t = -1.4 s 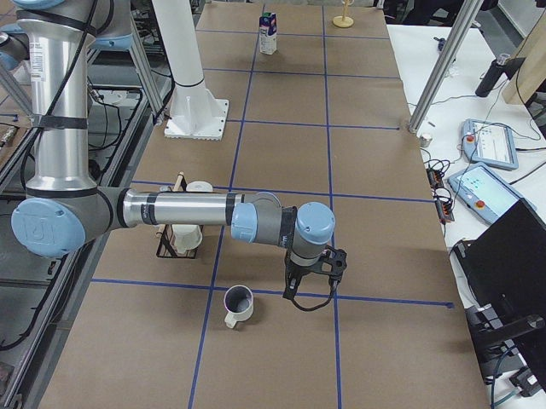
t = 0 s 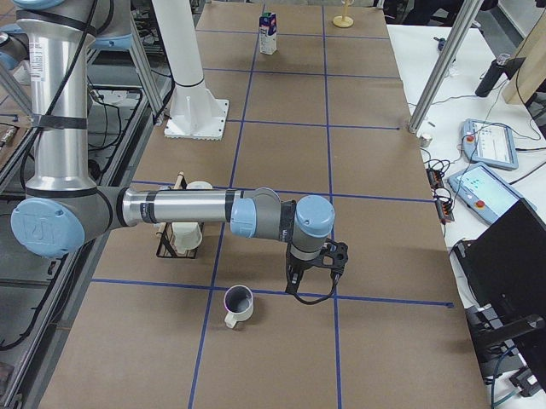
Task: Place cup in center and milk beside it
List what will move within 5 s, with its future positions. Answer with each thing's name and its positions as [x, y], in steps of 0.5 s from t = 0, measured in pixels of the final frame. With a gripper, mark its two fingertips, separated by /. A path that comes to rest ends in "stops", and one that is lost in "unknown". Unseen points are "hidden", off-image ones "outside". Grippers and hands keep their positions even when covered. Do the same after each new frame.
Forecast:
white mug with dark interior: [239, 306] [239, 306] [239, 306] [239, 306] [239, 306] hidden hidden hidden [258, 285] [299, 238] [346, 173]
robot's right gripper: [300, 259]/[292, 288] [299, 259]/[291, 288] [303, 255]/[296, 284] [302, 260]/[295, 289] [272, 282]/[269, 313] [248, 295]/[248, 326] [238, 302]/[238, 334] [237, 303]/[237, 329] [249, 300]/[249, 302] [309, 258]/[309, 259] [354, 168]/[354, 169]

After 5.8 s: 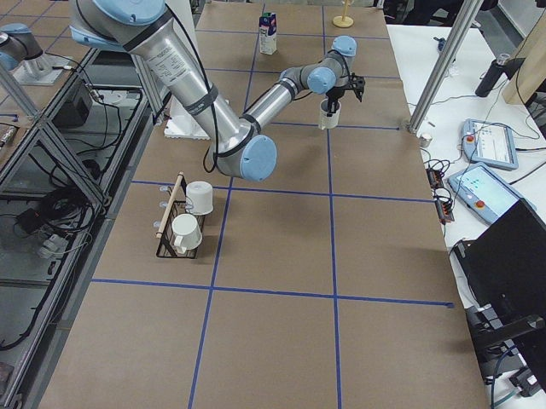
robot's left gripper: outside outside outside outside outside/[291, 0] outside/[273, 6] [276, 5]/[269, 10] [274, 9]/[268, 15] [275, 15]/[268, 20] [273, 18]/[266, 24] [271, 21]/[264, 26]
robot's right gripper: [329, 116]/[329, 116] [321, 115]/[321, 116] [323, 119]/[323, 120] [330, 109]/[329, 121] [335, 118]/[334, 135] [337, 137]/[336, 155] [343, 146]/[341, 164] [344, 157]/[342, 176] [343, 161]/[342, 180] stops

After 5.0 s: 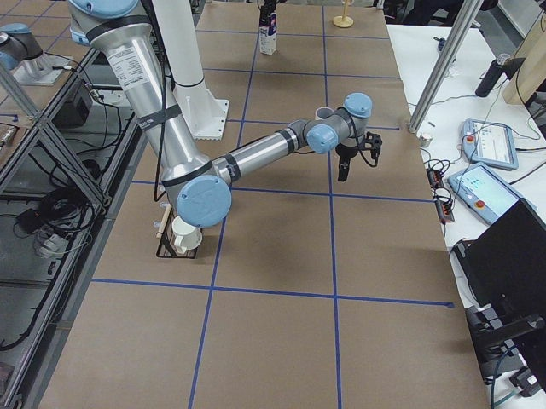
blue and white milk carton: [268, 34] [273, 35] [279, 36] [295, 54] [311, 72] [325, 89] [324, 94] [323, 98] stops
robot's left gripper: [271, 21]/[264, 26] [271, 23]/[267, 26] [283, 22]/[280, 25] [312, 25]/[310, 29] [324, 47]/[324, 52] [329, 75]/[329, 80] [327, 85]/[327, 90] [326, 84]/[326, 91] [332, 61]/[333, 70] [327, 23]/[326, 32] outside/[319, 4]
robot's right gripper: [342, 161]/[341, 180] [342, 160]/[341, 180] [342, 162]/[341, 181] [343, 166]/[341, 185] [341, 171]/[339, 191] [340, 173]/[338, 193] [340, 173]/[338, 193] [340, 174]/[338, 194] [340, 174]/[338, 195] [335, 199]/[332, 221] [314, 243]/[310, 270]

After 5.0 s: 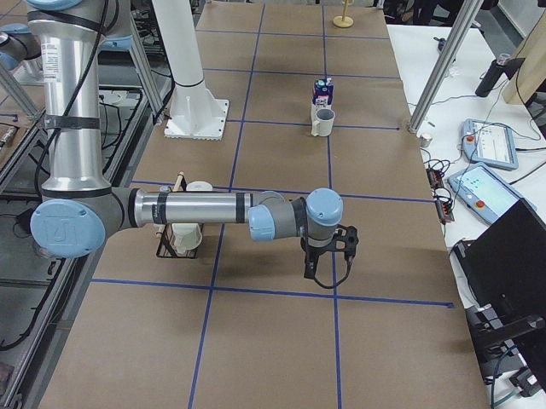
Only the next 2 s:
robot's left gripper: outside/[317, 4] outside/[308, 2] stops
robot's right gripper: [312, 246]/[308, 273] [303, 264]/[296, 293] [300, 258]/[292, 287] stops

